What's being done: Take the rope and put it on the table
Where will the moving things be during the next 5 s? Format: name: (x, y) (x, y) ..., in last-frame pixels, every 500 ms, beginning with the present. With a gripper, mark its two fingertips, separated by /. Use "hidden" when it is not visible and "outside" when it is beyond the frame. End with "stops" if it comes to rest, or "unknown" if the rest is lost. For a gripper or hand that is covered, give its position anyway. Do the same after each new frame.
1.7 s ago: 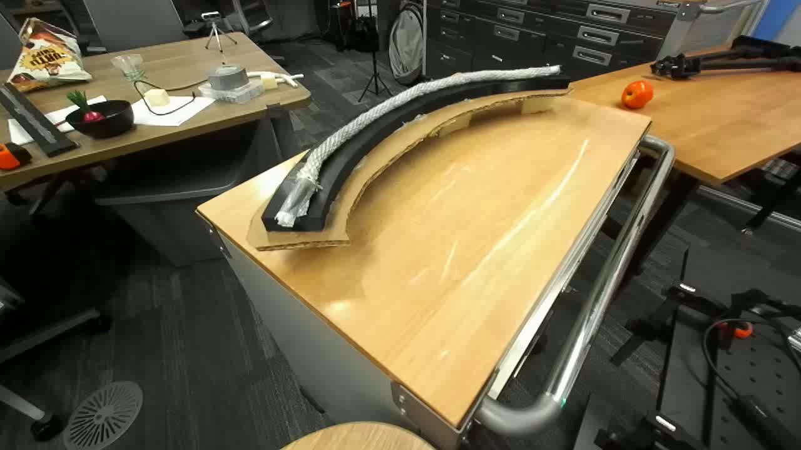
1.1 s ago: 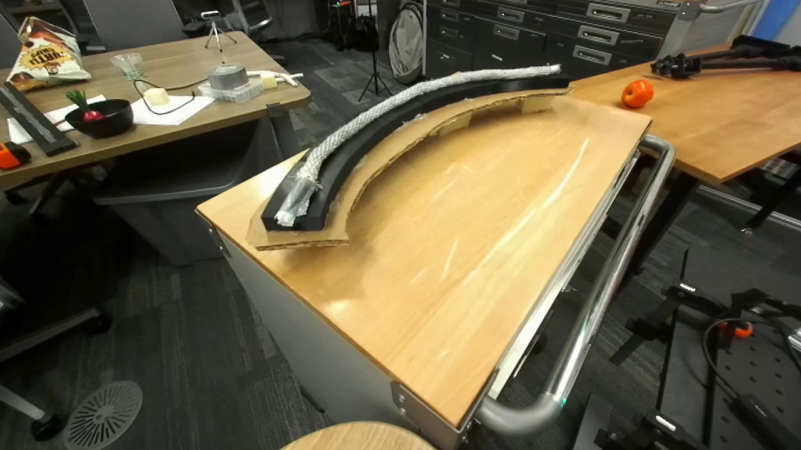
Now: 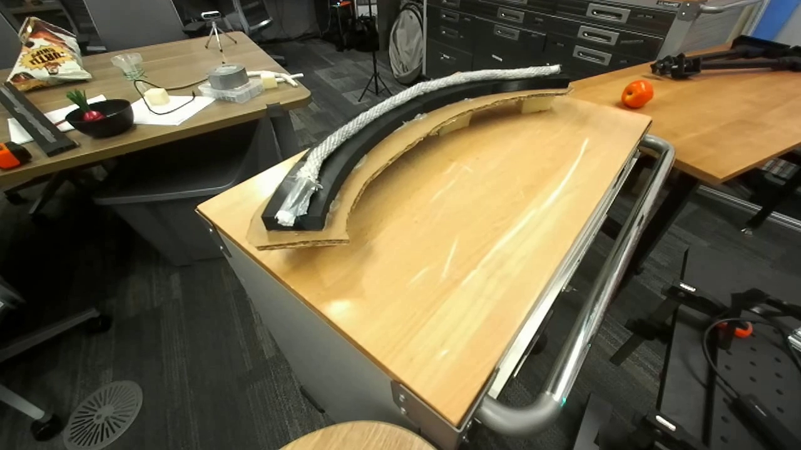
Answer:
gripper: outside outside outside outside outside outside outside/(381, 26) (289, 1)/(364, 33) (311, 93)/(365, 121) (287, 126)/(332, 156) (277, 159)/(315, 185)

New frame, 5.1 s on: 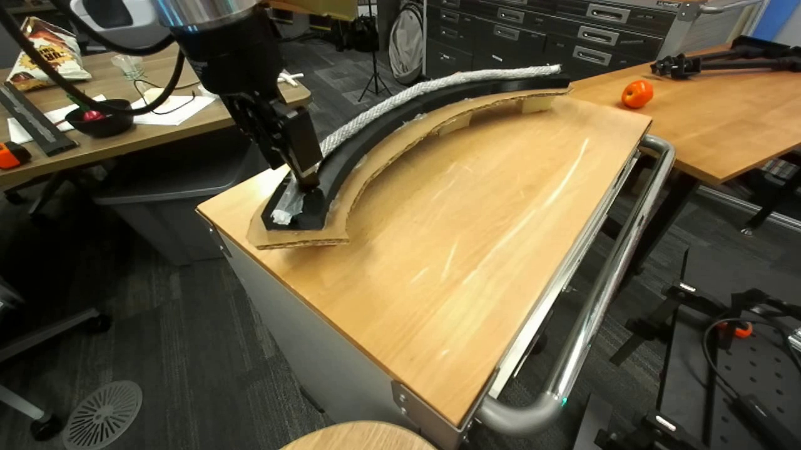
white braided rope: (389, 104) (387, 105) (408, 118) (431, 132) (448, 145) (450, 153) (451, 162) stops
gripper: (279, 166)/(311, 188) (290, 180)/(298, 185) (293, 173)/(297, 175) (368, 165)/(373, 167) (396, 230)/(401, 231) (393, 223)/(419, 231) (421, 95)/(477, 120) (426, 104)/(499, 122) (406, 113)/(497, 118) (392, 112)/(455, 132) (502, 53)/(540, 71)

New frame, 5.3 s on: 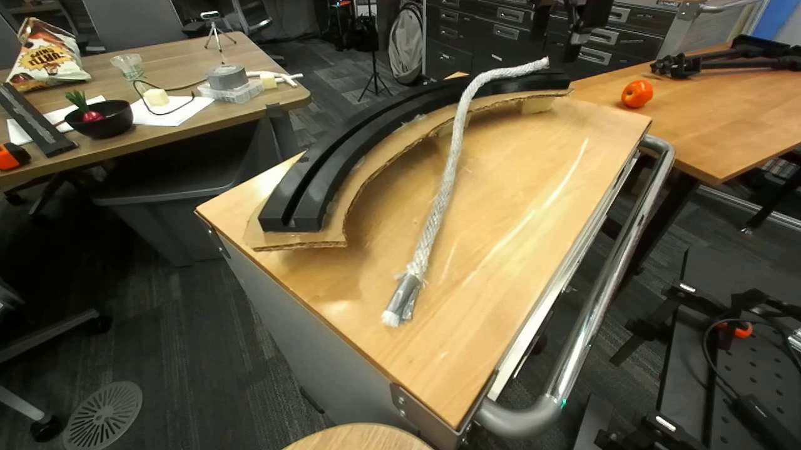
white braided rope: (452, 166) (452, 166) (452, 166) (452, 166) (452, 166) (452, 166) (452, 166) (452, 166) (455, 159) (451, 165) (437, 192)
gripper: (535, 45)/(565, 65) (531, 50)/(565, 70) (541, 26)/(570, 48) (540, 23)/(568, 46) (537, 29)/(561, 48) (520, 55)/(535, 67) (517, 66)/(529, 73) (525, 76)/(527, 78) (529, 71)/(532, 72) (545, 59)/(548, 61) (544, 136)/(545, 138)

